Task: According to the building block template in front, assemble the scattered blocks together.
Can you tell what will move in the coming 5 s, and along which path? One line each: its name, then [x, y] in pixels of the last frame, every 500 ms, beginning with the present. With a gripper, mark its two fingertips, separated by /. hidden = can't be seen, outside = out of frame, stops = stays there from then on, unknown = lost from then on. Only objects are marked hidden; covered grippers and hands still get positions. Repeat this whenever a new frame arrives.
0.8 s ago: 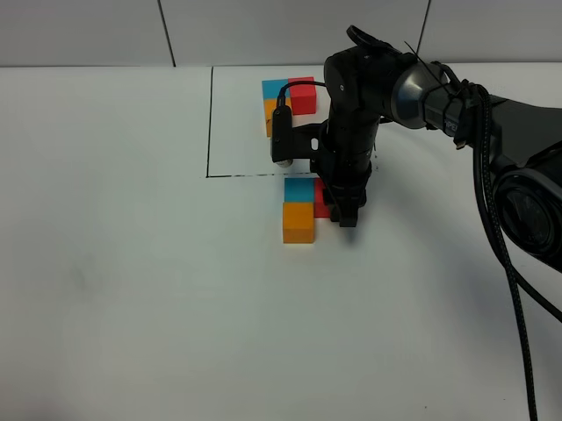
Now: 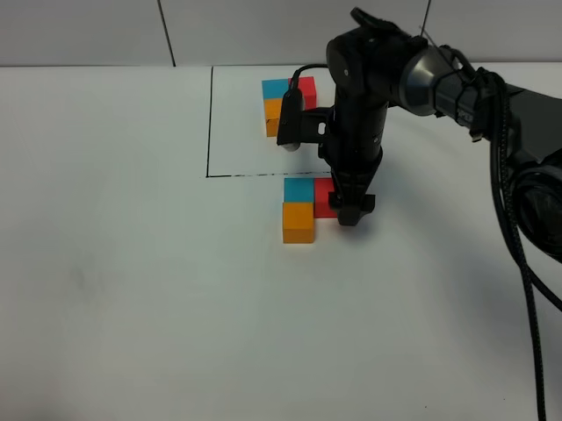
black robot gripper: [348, 225]/[348, 189] [427, 177]/[471, 152] outside outside outside outside outside outside outside outside outside

